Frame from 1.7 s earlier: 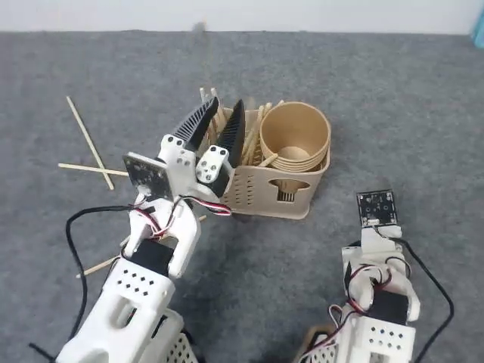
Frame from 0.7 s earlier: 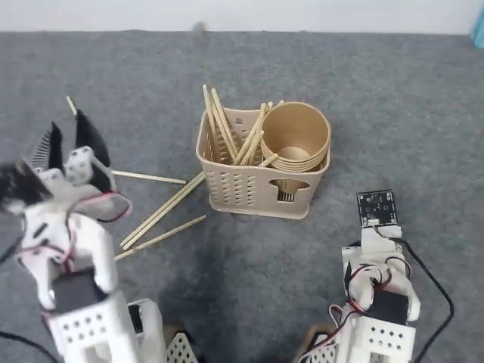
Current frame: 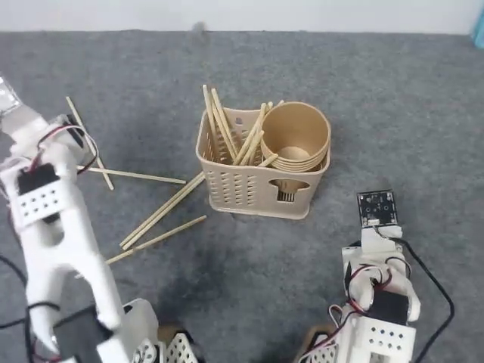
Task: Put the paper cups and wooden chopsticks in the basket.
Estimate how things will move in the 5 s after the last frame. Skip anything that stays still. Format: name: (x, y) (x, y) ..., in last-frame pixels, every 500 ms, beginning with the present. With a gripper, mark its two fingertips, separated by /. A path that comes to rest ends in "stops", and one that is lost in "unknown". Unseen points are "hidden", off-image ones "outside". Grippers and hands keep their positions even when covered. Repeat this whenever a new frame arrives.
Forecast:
wooden chopstick: (90, 143) (90, 143) (90, 143) (90, 143) (94, 148) (86, 147) (70, 142) (60, 162) (66, 161) (98, 118) (149, 116)
wooden chopstick: (122, 173) (122, 173) (122, 173) (122, 173) (125, 175) (129, 165) (132, 152) (133, 159) stops
left gripper: (45, 132)/(68, 115) (49, 135)/(71, 119) (54, 137)/(76, 123) (66, 139)/(86, 126) (79, 135)/(89, 128) (71, 125)/(75, 123) (50, 115)/(54, 112) (38, 121)/(43, 118) (45, 114)/(51, 112) (83, 90)/(90, 88) (124, 75)/(138, 74)

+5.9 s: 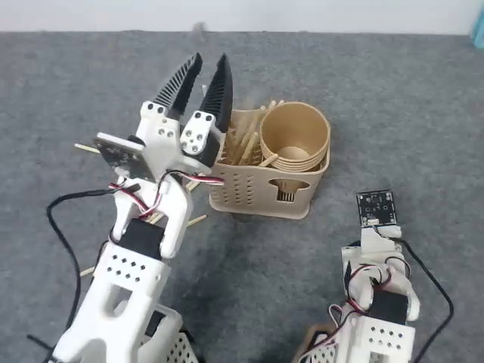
wooden chopstick: (133, 160) (133, 160) (133, 160) (133, 160) (133, 160) (131, 160) (131, 160) (130, 162) (128, 167) (126, 172) (113, 171)
left gripper: (198, 52)/(225, 53) (143, 90)/(174, 88) (107, 121)/(131, 112) (71, 151)/(89, 136) (71, 157)/(84, 143) (74, 157)/(84, 142) (75, 156)/(86, 141) (77, 155)/(86, 142) (80, 154)/(86, 146) (82, 154)/(85, 150) (66, 145)/(69, 142)

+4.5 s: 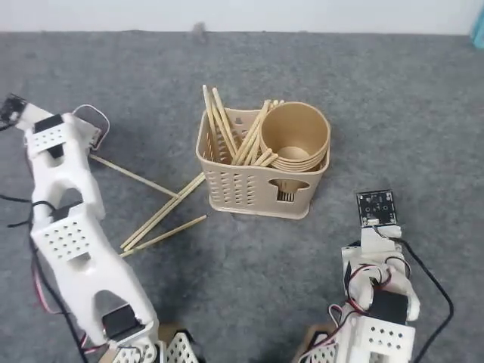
wooden chopstick: (126, 172) (113, 171) (101, 171) (106, 161) (138, 138) (170, 115) (180, 112) (157, 141) (152, 151) stops
left gripper: (82, 154)/(85, 150) (66, 145)/(69, 142) (49, 137)/(53, 134) (54, 122)/(59, 119) (92, 97)/(98, 94) (129, 72)/(137, 70) (160, 61)/(168, 60) (180, 73)/(187, 72) (134, 87)/(153, 78) (101, 100)/(127, 84) (113, 111)/(135, 95)

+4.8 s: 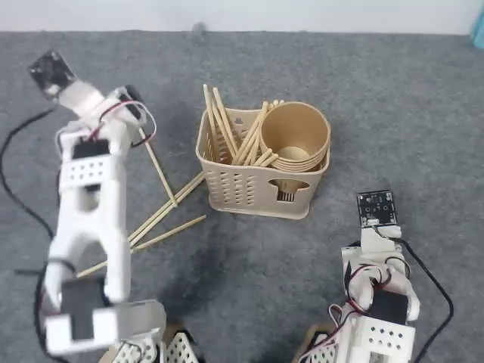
wooden chopstick: (152, 154) (152, 154) (152, 154) (150, 153) (140, 150) (129, 157) (124, 144) (123, 112) (122, 80) (153, 90) (193, 110)
left gripper: (108, 104)/(131, 87) (121, 121)/(142, 107) (127, 127)/(143, 116) (132, 123)/(136, 121) (116, 113)/(121, 111) (107, 106)/(112, 104) (95, 89)/(102, 88) (79, 64)/(88, 62) (62, 39)/(75, 37) (87, 38)/(98, 36) (122, 44)/(132, 42)

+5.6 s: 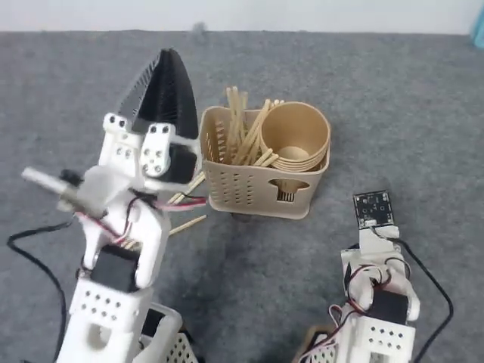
wooden chopstick: (164, 207) (164, 207) (164, 207) (164, 207) (163, 206) (160, 202) (157, 198) (151, 194) (141, 188) stops
wooden chopstick: (166, 210) (166, 210) (166, 210) (166, 210) (165, 209) (163, 205) (160, 201) stops
left gripper: (163, 50)/(172, 48) (168, 101)/(174, 99) (154, 176)/(160, 174) (156, 196)/(163, 195) (162, 197)/(168, 197) (163, 193)/(169, 193) (164, 188)/(170, 188) (152, 182)/(157, 182) (119, 175)/(126, 175) (156, 151)/(175, 154) (157, 149)/(176, 154)

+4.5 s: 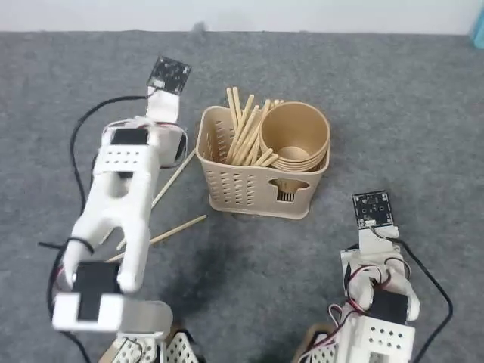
wooden chopstick: (141, 188) (141, 188) (141, 188) (141, 188) (146, 189) (153, 189) (119, 153) (108, 165) (137, 110) (145, 56) (189, 87)
left gripper: (156, 151)/(175, 154) (157, 149)/(176, 154) (158, 148)/(177, 154) (160, 149)/(178, 155) (166, 152)/(178, 156) (173, 155)/(178, 157) (134, 110)/(139, 112) (124, 103)/(130, 104) (113, 45)/(122, 43) (92, 11)/(104, 8) (153, 39)/(162, 37)

